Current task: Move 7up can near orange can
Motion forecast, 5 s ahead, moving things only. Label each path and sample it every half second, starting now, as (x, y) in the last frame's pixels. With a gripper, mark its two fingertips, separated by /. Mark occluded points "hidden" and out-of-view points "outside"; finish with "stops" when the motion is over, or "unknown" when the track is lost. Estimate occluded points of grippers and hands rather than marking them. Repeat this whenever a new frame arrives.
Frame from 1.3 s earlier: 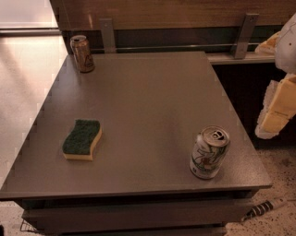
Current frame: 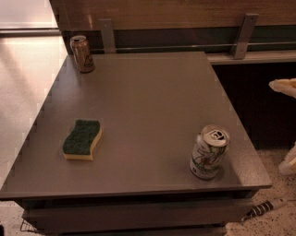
7up can: (209, 153) (209, 153) (209, 153) (209, 153) (209, 153) (209, 153) (209, 151) (209, 150) (208, 143) (206, 134) (199, 94)
robot gripper: (271, 85)/(282, 170) (256, 90)/(265, 173) (243, 94)/(250, 176) (232, 97)/(235, 178) (222, 101)/(224, 179) (215, 110)/(216, 187) (207, 120)/(206, 175) (200, 127)/(197, 160) (199, 121)/(196, 152) (197, 112)/(195, 141) (190, 74)/(187, 99)

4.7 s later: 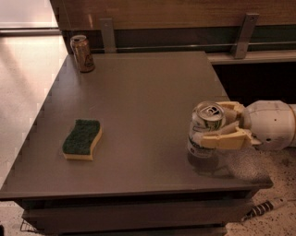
7up can: (206, 130) (191, 79) (166, 50) (145, 34) (135, 31) (134, 30) (129, 32) (122, 36) (115, 48) (111, 57) (110, 58)
robot gripper: (197, 109)/(195, 138) (182, 60)/(179, 83) (157, 34)/(154, 50) (136, 21)/(132, 34) (125, 19)/(121, 31) (123, 18)/(120, 29) (119, 21)/(115, 31) (112, 26)/(109, 35) (105, 37)/(102, 46) (102, 46)/(99, 55) (100, 47)/(97, 56)

